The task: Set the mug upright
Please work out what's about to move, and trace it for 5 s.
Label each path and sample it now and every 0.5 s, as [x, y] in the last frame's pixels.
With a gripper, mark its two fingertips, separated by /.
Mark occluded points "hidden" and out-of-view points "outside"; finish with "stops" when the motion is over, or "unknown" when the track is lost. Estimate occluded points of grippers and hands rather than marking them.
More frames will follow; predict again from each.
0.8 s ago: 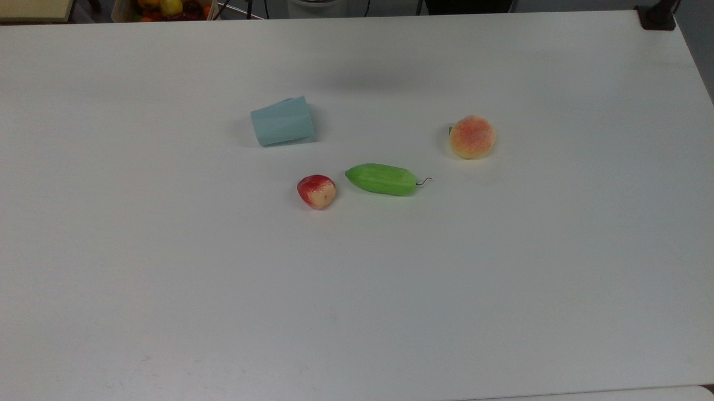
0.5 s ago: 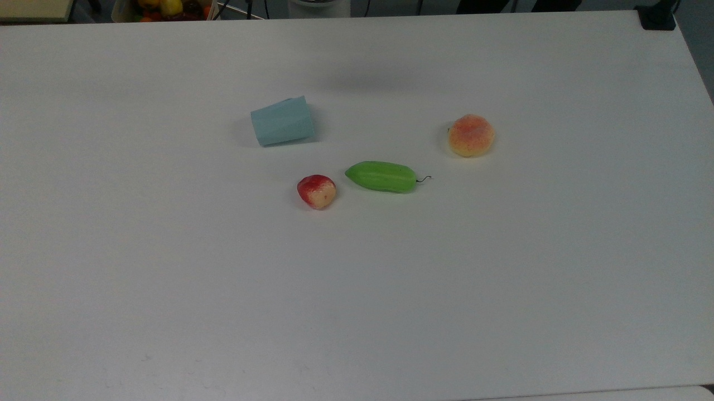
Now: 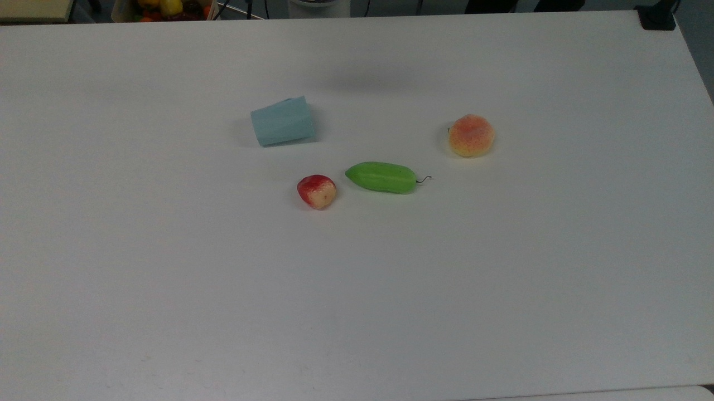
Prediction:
teal faceted mug: [283, 121] [283, 121] [283, 121] [283, 121] [283, 121] [283, 121] [273, 123] [263, 121] [276, 114] [306, 107] [333, 101]
gripper: outside [293, 11]/[353, 7] [327, 32]/[382, 27] [309, 64]/[358, 70] [285, 78]/[331, 85] [279, 102]/[319, 107] [245, 110]/[284, 117] [247, 113]/[258, 115] [253, 110]/[257, 111] [281, 107]/[285, 108] [316, 107]/[321, 107]

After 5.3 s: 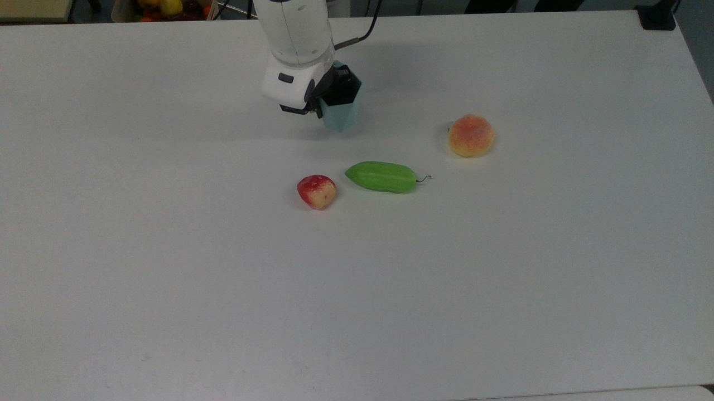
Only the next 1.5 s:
teal faceted mug: [339, 98] [341, 117] stops
gripper: [321, 113]/[325, 111] [324, 133]/[328, 131] [309, 137]/[342, 122] [295, 80]/[350, 74]

